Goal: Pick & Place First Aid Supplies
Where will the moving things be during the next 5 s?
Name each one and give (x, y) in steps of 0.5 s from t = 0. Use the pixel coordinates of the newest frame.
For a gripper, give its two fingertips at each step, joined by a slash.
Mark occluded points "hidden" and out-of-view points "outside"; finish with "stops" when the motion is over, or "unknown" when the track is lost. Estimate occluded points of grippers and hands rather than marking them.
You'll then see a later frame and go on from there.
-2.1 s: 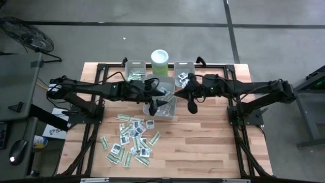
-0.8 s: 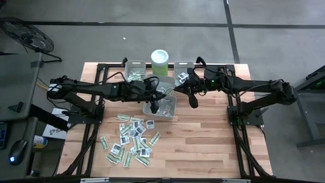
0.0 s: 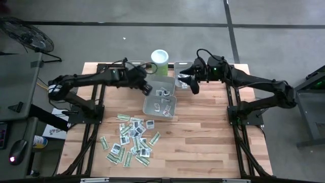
robot's left gripper: (146, 83)/(146, 83) (134, 76)/(134, 76) (132, 78)/(132, 78) (131, 76)/(131, 78) (126, 76)/(128, 79) (118, 95)/(121, 96) (115, 108)/(118, 109) (115, 113)/(118, 113) (115, 115)/(119, 115) stops
robot's right gripper: (178, 79)/(179, 73) (182, 72)/(184, 67) (184, 68)/(187, 63) (184, 70)/(188, 65) (185, 76)/(188, 71) (192, 79)/(196, 75) (202, 80)/(205, 76) (201, 84)/(204, 79) stops

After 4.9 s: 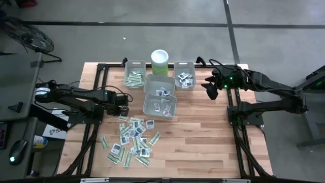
green bandage strip: (121, 118) (124, 116) (128, 108) (131, 95) (134, 81) stops
robot's left gripper: (117, 116)/(118, 116) (118, 116)/(118, 116) (125, 109)/(125, 109) (126, 94)/(126, 94) (128, 82)/(128, 82) (130, 80)/(130, 80) (129, 81)/(131, 81) (125, 95)/(126, 97) (124, 114)/(126, 115) (115, 132)/(116, 134) (109, 149)/(110, 151)

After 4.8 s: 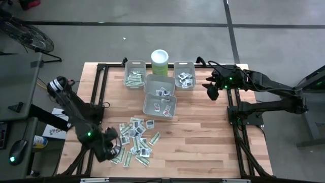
robot's left gripper: (110, 144)/(111, 146) (104, 152)/(107, 157) (102, 147)/(107, 155) (103, 144)/(108, 152) (105, 143)/(109, 152) (104, 142)/(107, 150) (106, 146)/(107, 149) (106, 148)/(106, 148) (110, 147)/(110, 147) (128, 135)/(128, 135) (137, 116)/(137, 116)

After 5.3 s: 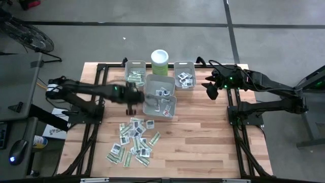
robot's left gripper: (137, 99)/(137, 99) (136, 78)/(136, 78) (138, 77)/(138, 77) (136, 77)/(139, 77) (131, 81)/(134, 83) (123, 102)/(126, 104) (125, 114)/(128, 115) (127, 116)/(131, 117) (127, 119)/(131, 119) (128, 121)/(132, 121) (130, 120)/(134, 121)

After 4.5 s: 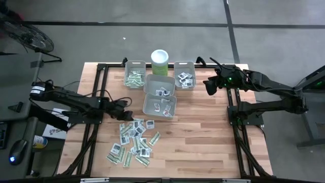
green bandage strip: (137, 120) (137, 120) (137, 120) (137, 119) (134, 112) (133, 99) (135, 89) (137, 78) stops
robot's left gripper: (128, 121)/(132, 121) (130, 120)/(134, 121) (131, 119)/(132, 119) (132, 117)/(132, 117) (130, 112)/(130, 112) (125, 96)/(125, 96) (129, 89)/(129, 89) (132, 80)/(132, 80) (132, 79)/(133, 79) (126, 78)/(129, 77) (125, 86)/(127, 86)

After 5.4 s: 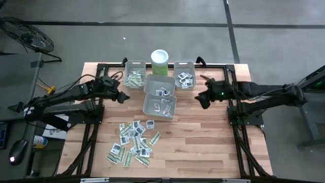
green bandage strip: (155, 138) (155, 138) (155, 138) (155, 138) (155, 138) (155, 138) (155, 138) (155, 136) (156, 134) (157, 132) (157, 132)
robot's left gripper: (127, 96)/(130, 97) (129, 100)/(131, 102) stops
robot's right gripper: (195, 98)/(198, 95) (180, 119)/(182, 115) (165, 132)/(167, 127) (160, 135)/(163, 130) (158, 135)/(161, 130) (159, 139)/(162, 132) (157, 138)/(159, 134) (158, 138)/(160, 134) (158, 140)/(160, 136) (162, 138)/(162, 134) (165, 138)/(162, 135)

